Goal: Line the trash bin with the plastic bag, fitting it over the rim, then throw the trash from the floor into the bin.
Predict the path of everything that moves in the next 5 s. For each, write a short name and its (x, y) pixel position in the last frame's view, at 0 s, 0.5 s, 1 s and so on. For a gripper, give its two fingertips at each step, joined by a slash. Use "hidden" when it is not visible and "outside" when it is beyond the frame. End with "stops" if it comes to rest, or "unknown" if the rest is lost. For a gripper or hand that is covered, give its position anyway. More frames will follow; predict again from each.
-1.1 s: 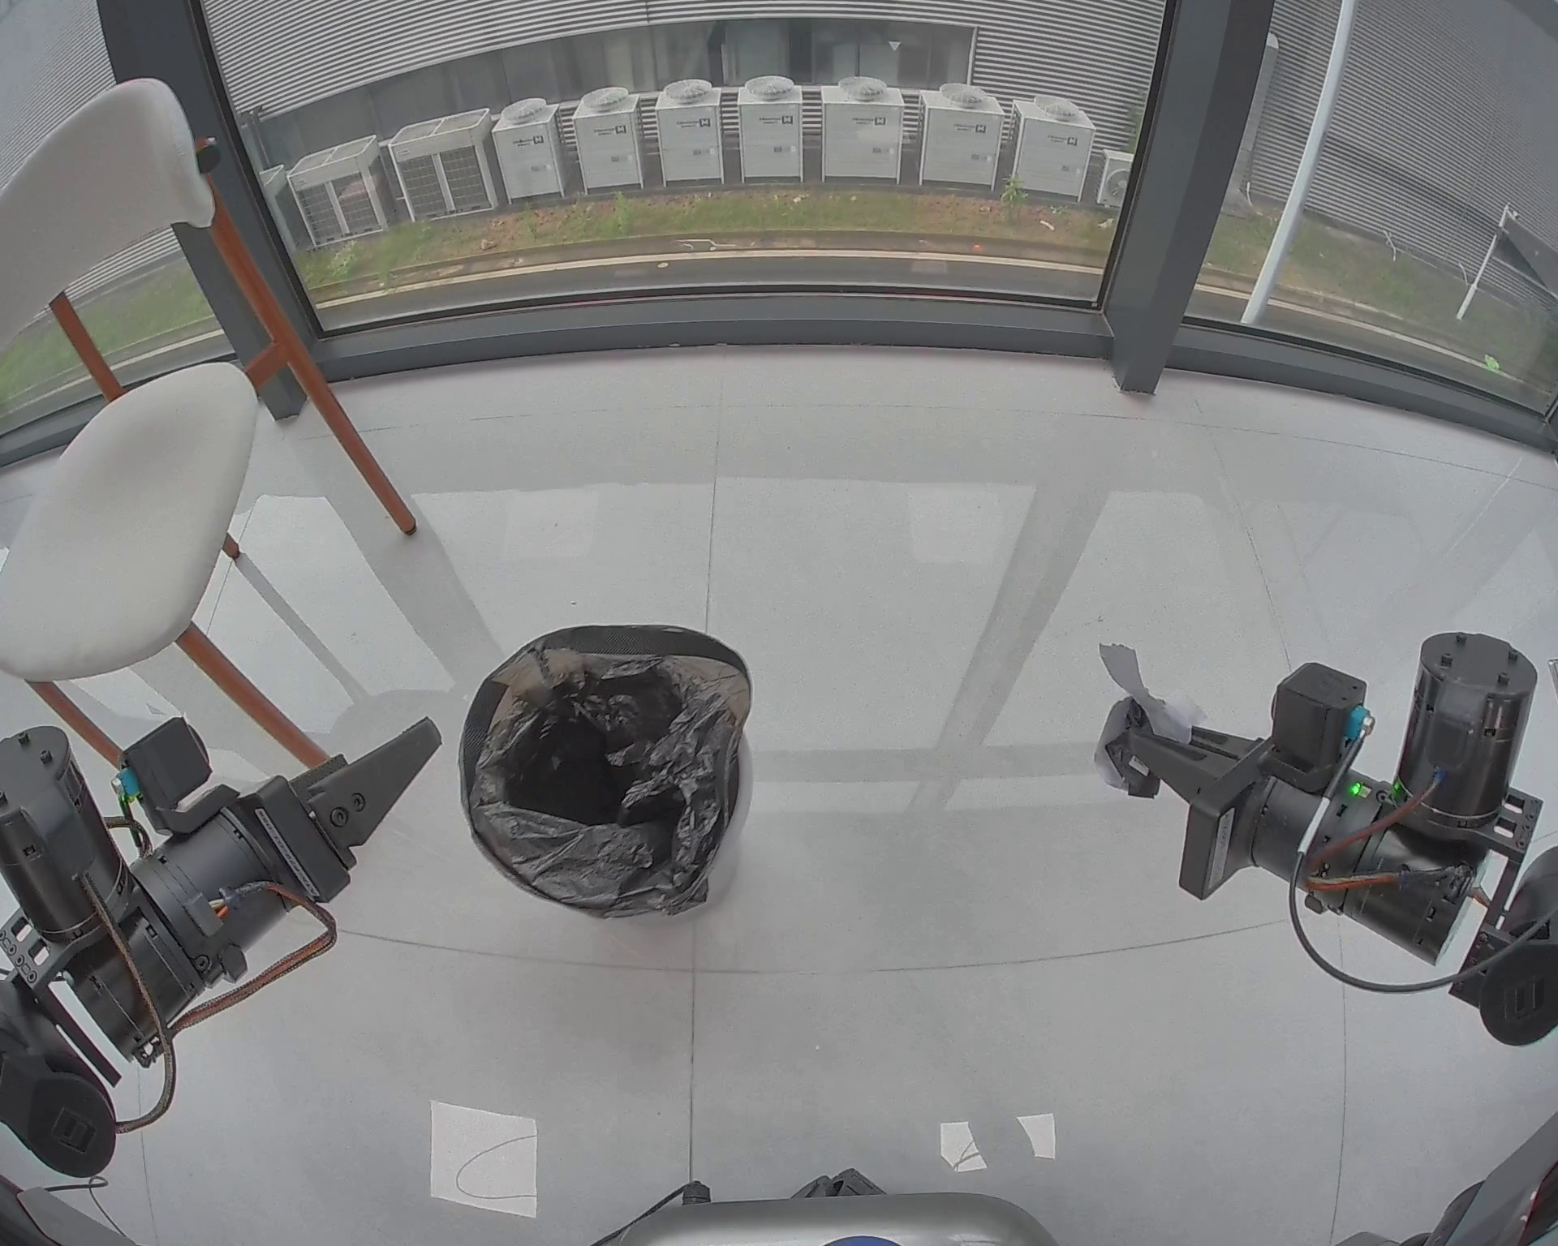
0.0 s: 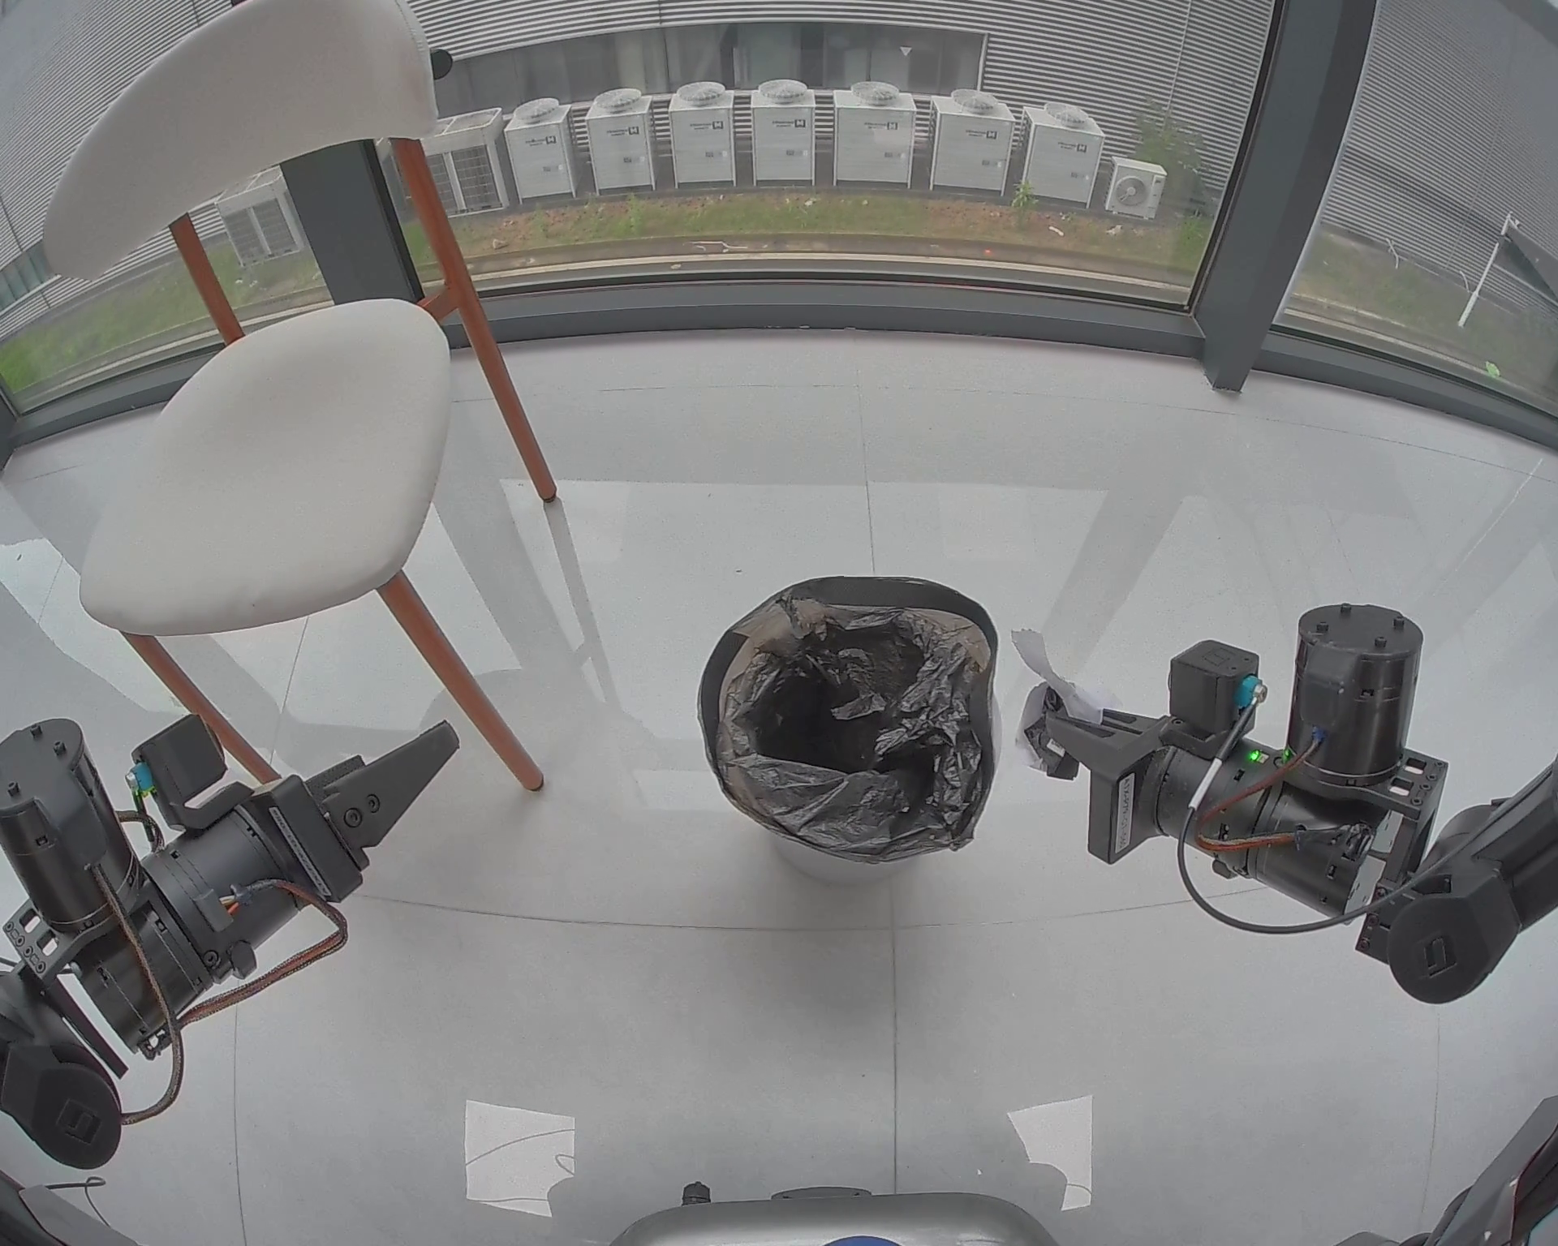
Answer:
crumpled white paper: (1052, 701) (1035, 681) (1061, 701) (1120, 681) (1032, 737) (971, 813) stops
robot's left gripper: (354, 763)/(441, 731) (356, 769)/(444, 736) (354, 770)/(447, 744) (354, 767)/(448, 746) (352, 774)/(446, 752) (290, 773)/(383, 753) (146, 876)/(238, 891) (116, 1033)/(239, 1115) (77, 1054)/(191, 1108) stops
robot's right gripper: (1057, 715)/(1063, 711) (1034, 694)/(1040, 691) (1064, 709)/(1071, 707) (1122, 691)/(1128, 689) (1065, 670)/(1164, 641) (1168, 675)/(1271, 650) (1383, 844)/(1473, 809) (1446, 1029)/(1528, 972) (1471, 1037)/(1551, 988) stops

